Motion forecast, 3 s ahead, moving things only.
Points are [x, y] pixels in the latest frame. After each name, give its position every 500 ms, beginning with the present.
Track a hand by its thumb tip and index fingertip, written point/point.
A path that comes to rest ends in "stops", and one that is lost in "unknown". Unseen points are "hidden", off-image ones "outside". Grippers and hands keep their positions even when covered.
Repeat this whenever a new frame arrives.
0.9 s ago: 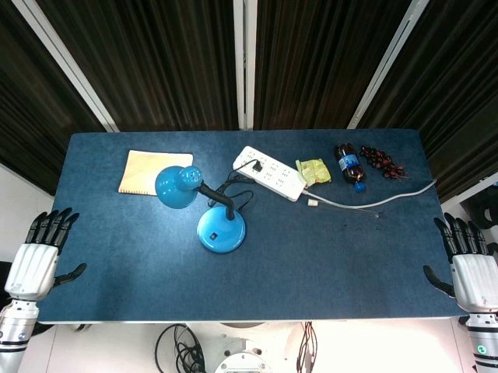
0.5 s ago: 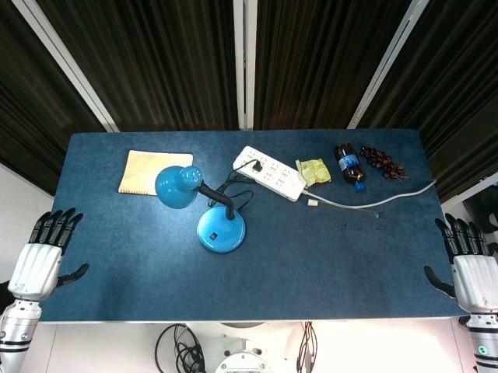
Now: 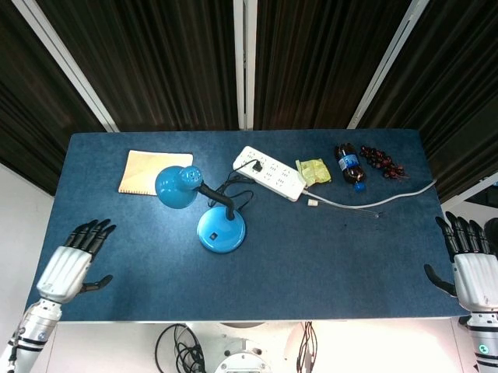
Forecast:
left robot hand: [111, 277]/[115, 226] [165, 277]/[183, 242] [192, 270]/[212, 241] [191, 263]/[212, 235] [194, 262]/[215, 235] [192, 263]/[215, 235] [172, 249]/[188, 218]
right robot hand: [426, 265]/[437, 218] [426, 265]/[437, 217] [431, 265]/[444, 217] [436, 263]/[450, 214] [437, 263]/[452, 214] [437, 263]/[452, 215] [440, 262]/[456, 214]

